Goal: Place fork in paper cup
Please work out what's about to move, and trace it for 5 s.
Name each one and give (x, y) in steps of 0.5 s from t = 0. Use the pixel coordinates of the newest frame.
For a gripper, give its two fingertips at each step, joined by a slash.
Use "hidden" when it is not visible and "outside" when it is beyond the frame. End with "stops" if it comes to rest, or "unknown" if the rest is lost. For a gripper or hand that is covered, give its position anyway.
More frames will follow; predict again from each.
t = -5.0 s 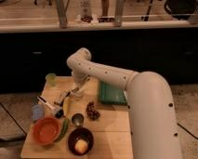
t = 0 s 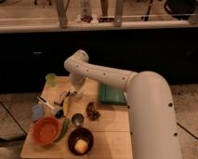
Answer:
robot's right gripper: (78, 91)/(77, 90) (77, 91)/(76, 91) (77, 91)/(75, 91) (77, 92)/(75, 91) (77, 92)/(75, 91) (76, 90)/(75, 90) (78, 91)/(72, 88) (83, 92)/(67, 86) stops

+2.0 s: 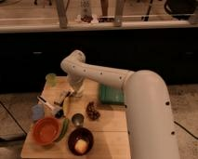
robot's right gripper: (77, 92)/(75, 91) (76, 90)/(75, 90) (78, 91)/(72, 88) (83, 92)/(67, 86) (84, 93)/(65, 86) (83, 92)/(65, 87) (84, 91)/(66, 85) stops

